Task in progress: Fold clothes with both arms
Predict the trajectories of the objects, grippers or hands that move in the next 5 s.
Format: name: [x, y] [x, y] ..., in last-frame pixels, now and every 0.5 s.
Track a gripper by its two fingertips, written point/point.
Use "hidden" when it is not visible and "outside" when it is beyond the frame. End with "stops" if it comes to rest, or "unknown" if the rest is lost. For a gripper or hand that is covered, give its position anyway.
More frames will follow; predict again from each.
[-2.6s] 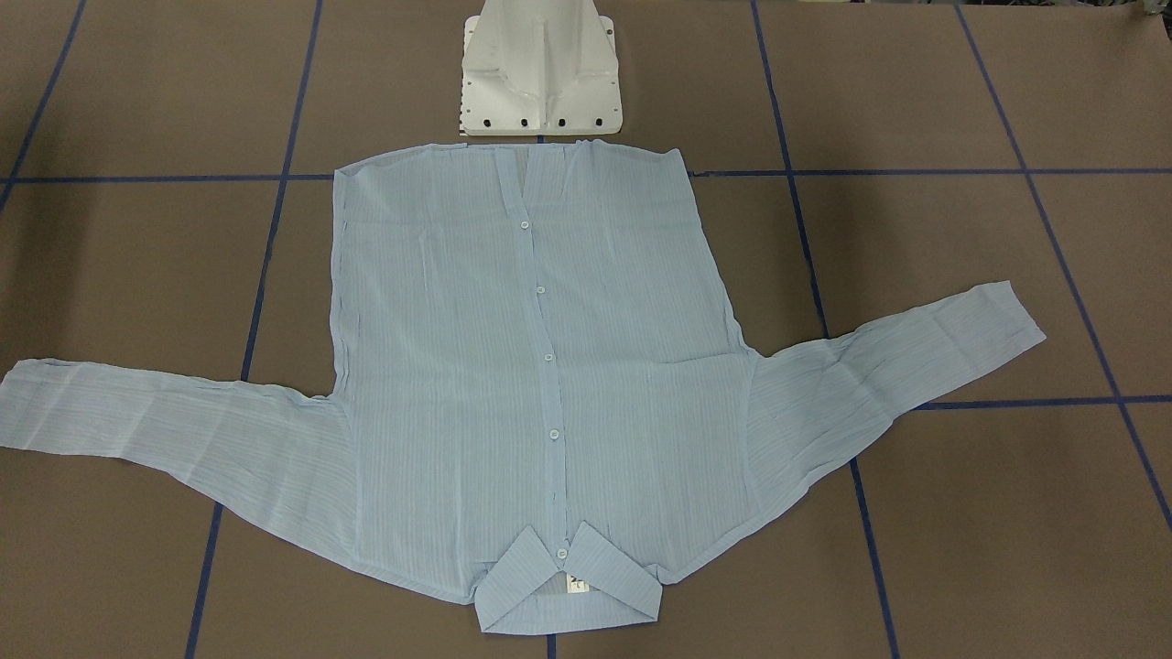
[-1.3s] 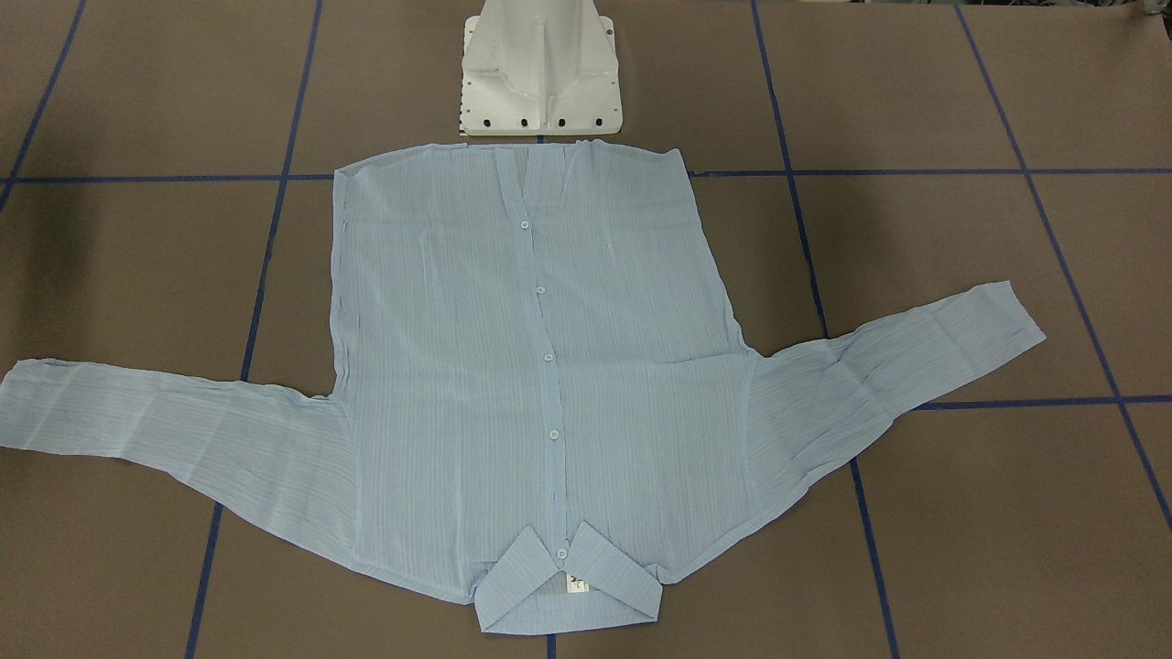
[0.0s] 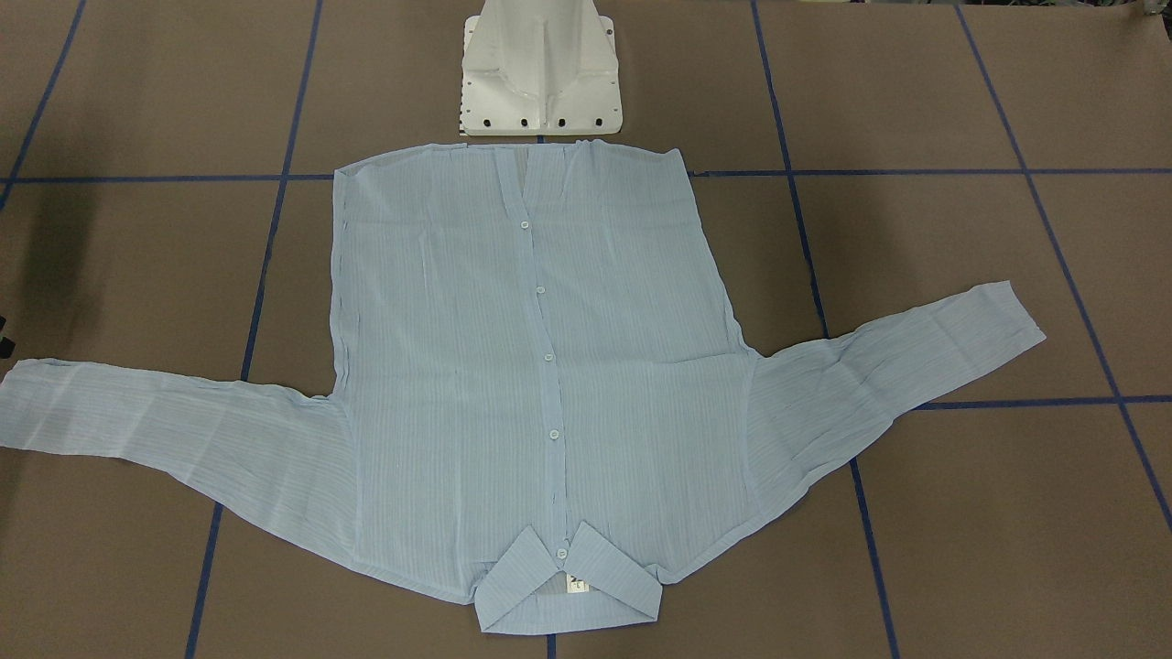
light blue button-up shirt: [531, 379] [531, 379] [531, 379] [531, 379] [531, 379] [531, 379] [531, 379] [532, 379] [532, 379] [537, 378] [556, 376]
robot's right gripper: [8, 354]/outside [34, 381]/outside [39, 384]/outside [35, 383]/outside [32, 383]/outside [28, 383]/outside [25, 383]/outside [18, 384]/[15, 384] [21, 388]/[19, 388] [76, 378]/[75, 379] [267, 366]/[265, 367]

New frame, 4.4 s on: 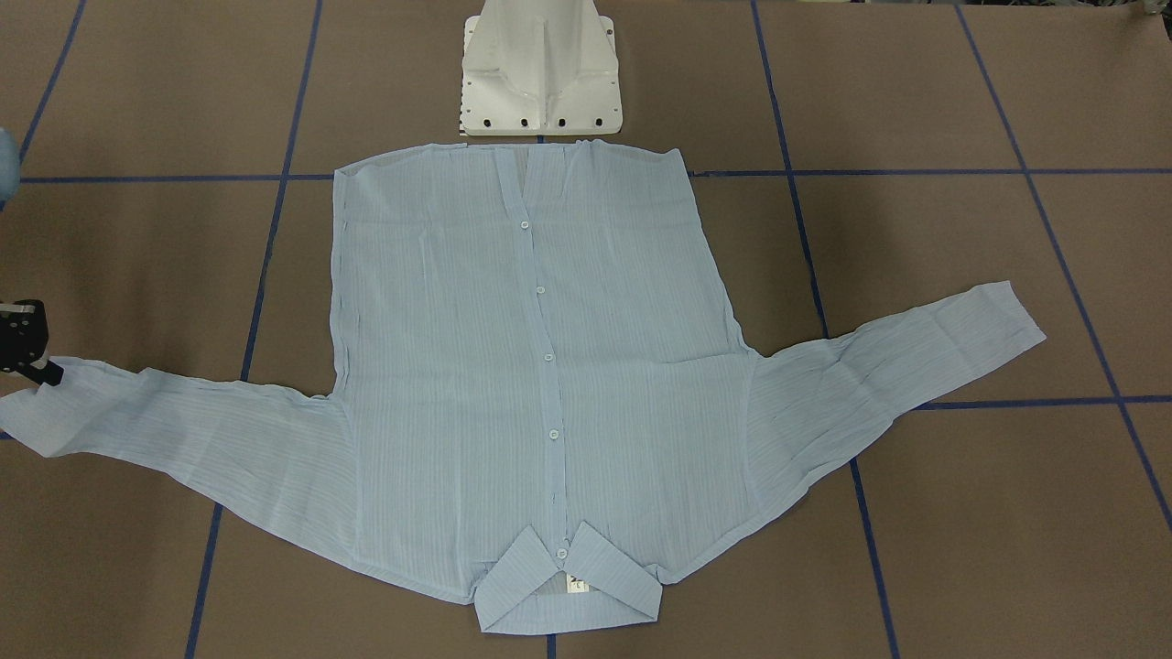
light blue button-up shirt: [533, 379] [552, 377] [572, 374] stops
robot's left gripper: outside outside outside outside outside outside outside outside/[1169, 301] [1104, 302]/[1057, 308] [1046, 287]/[1005, 297] [1030, 291]/[996, 303]
robot's right gripper: [58, 381]/[56, 382] [220, 373]/[218, 374] [439, 345]/[437, 346] [571, 351]/[570, 352] [630, 380]/[629, 381] [689, 365]/[669, 380] [715, 339]/[656, 375] [645, 338]/[574, 366] [521, 354]/[443, 374] [480, 358]/[401, 377] [479, 358]/[401, 377]

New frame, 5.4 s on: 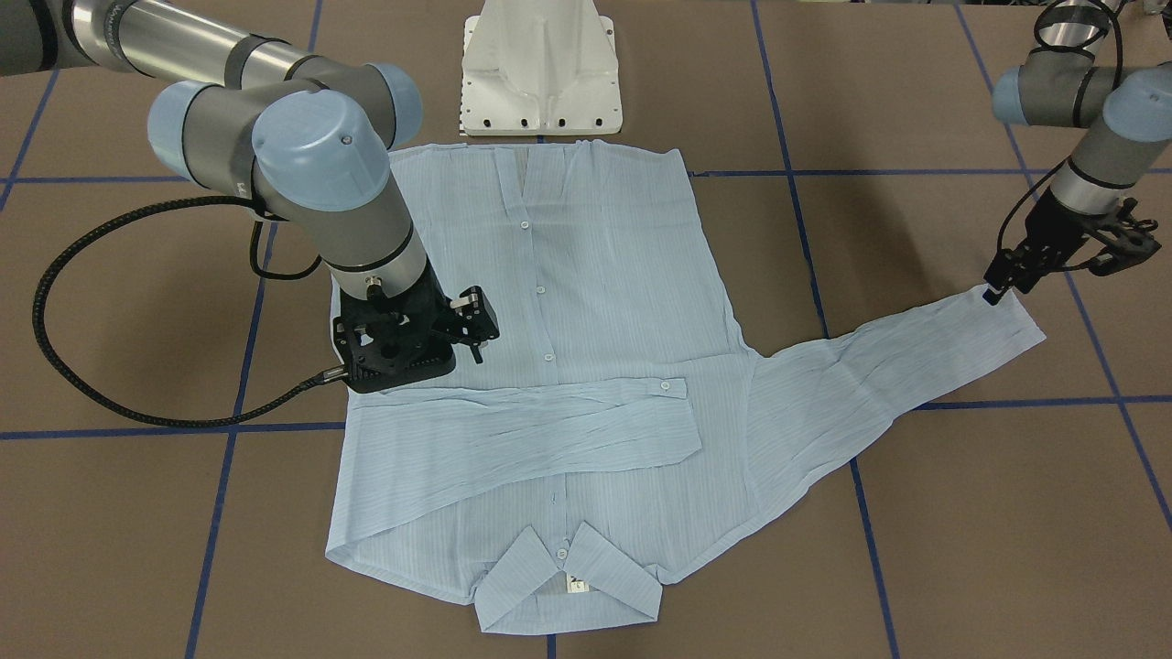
light blue button-up shirt: [580, 373] [580, 373] [580, 373] [580, 373] [580, 373] [580, 373] [575, 374] [568, 375] [562, 375] [555, 375] [549, 375]
robot's left gripper: [1018, 291]/[988, 302] [1017, 291]/[989, 300] [1017, 288]/[993, 297] [1013, 288]/[993, 295] [1006, 290]/[995, 294] [999, 289]/[998, 289] [982, 268]/[982, 268] [920, 286]/[919, 286] [816, 321]/[815, 321] [658, 367]/[657, 367] [567, 342]/[566, 343]
robot's right gripper: [476, 358]/[398, 377] [477, 358]/[399, 376] [479, 357]/[401, 375] [478, 357]/[401, 376] [477, 358]/[399, 376] [475, 358]/[397, 376] [452, 354]/[375, 372] [379, 349]/[301, 363] [273, 350]/[192, 359] [227, 354]/[144, 362] [224, 355]/[141, 363]

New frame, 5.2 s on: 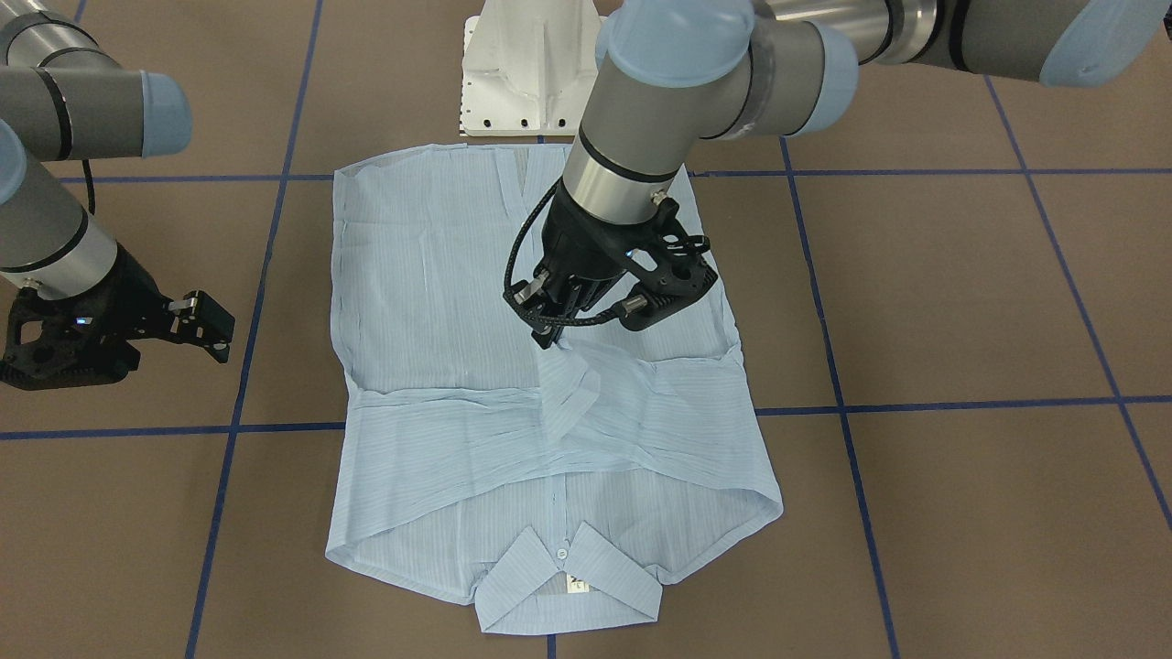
robot's left gripper: [543, 343]/[542, 344] [517, 358]/[516, 358] [446, 340]/[439, 342] [449, 313]/[385, 320] [504, 290]/[438, 296] [589, 266]/[526, 268] [631, 229]/[565, 228] [638, 224]/[572, 222] stops
robot's right gripper: [223, 356]/[140, 364] [222, 358]/[140, 365] [222, 358]/[140, 364] [231, 350]/[150, 357] [225, 318]/[147, 325] [281, 259]/[209, 265] [328, 218]/[267, 224] [351, 198]/[294, 202] [355, 194]/[305, 196] [363, 184]/[319, 186] [363, 181]/[325, 183]

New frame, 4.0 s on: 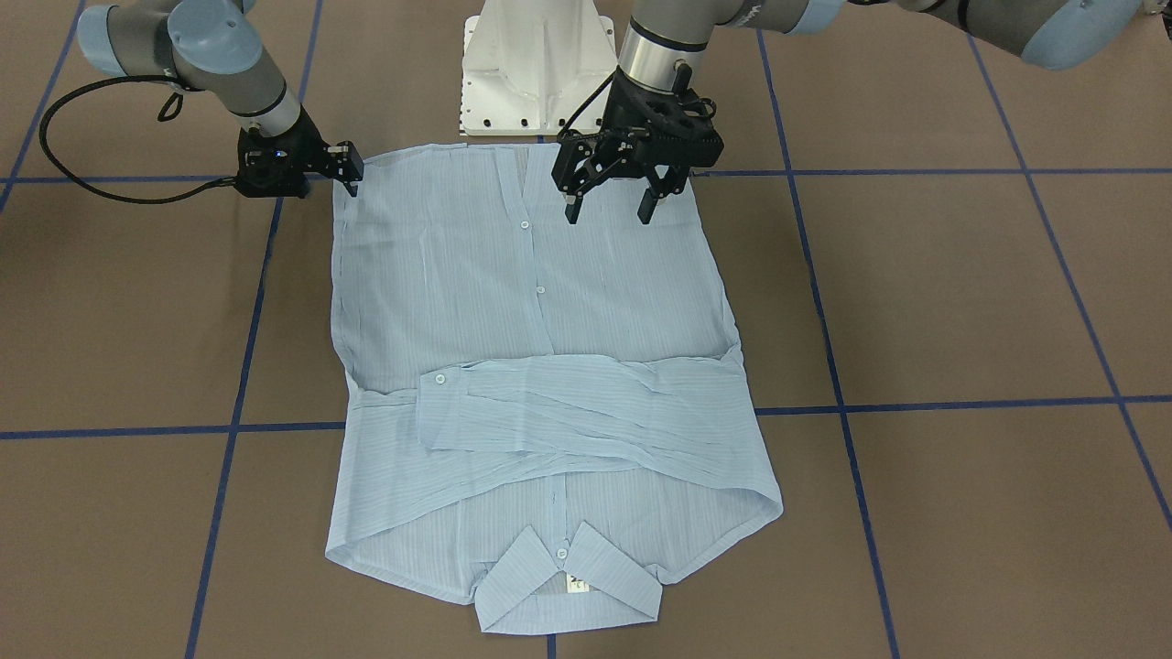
robot's left gripper: [639, 224]/[573, 223] [640, 224]/[574, 223] [646, 223]/[580, 223] [647, 224]/[581, 223] [647, 224]/[581, 224] [649, 226]/[583, 226] [655, 229]/[590, 230] [661, 228]/[597, 230] [700, 204]/[642, 208] [696, 170]/[648, 177] [694, 167]/[650, 176]
robot's right gripper: [355, 194]/[304, 196] [362, 185]/[318, 187] [363, 181]/[325, 183] [360, 181]/[329, 182] [358, 182]/[329, 182] [357, 181]/[332, 182] [348, 181]/[342, 181] [347, 182]/[345, 182] stops

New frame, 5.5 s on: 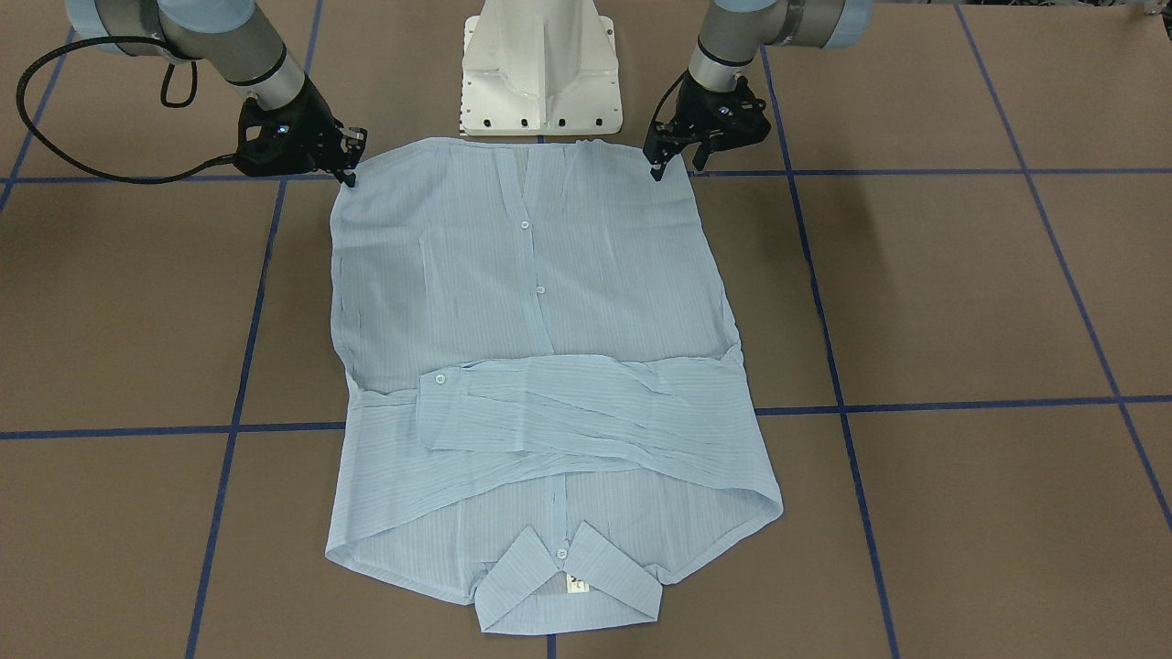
light blue button-up shirt: [546, 375] [546, 375] [546, 375] [546, 375] [546, 375] [546, 376] [546, 377] [546, 377] [546, 384] [548, 405] [550, 425]
robot's left gripper: [694, 171]/[655, 180] [694, 171]/[658, 180] [689, 172]/[660, 179] [687, 169]/[660, 176] [685, 167]/[658, 173] [679, 169]/[663, 173] [672, 167]/[672, 167] [676, 163]/[676, 163] [688, 180]/[688, 180] [701, 202]/[701, 202] [723, 235]/[723, 235]
robot's right gripper: [352, 185]/[351, 185] [351, 185]/[351, 185] [350, 185]/[349, 185] [348, 186]/[347, 186] [345, 187]/[345, 187] [342, 188]/[341, 188] [340, 189]/[339, 189] [331, 194]/[330, 194] [328, 202]/[328, 202] [326, 222]/[326, 222] [315, 270]/[314, 270]

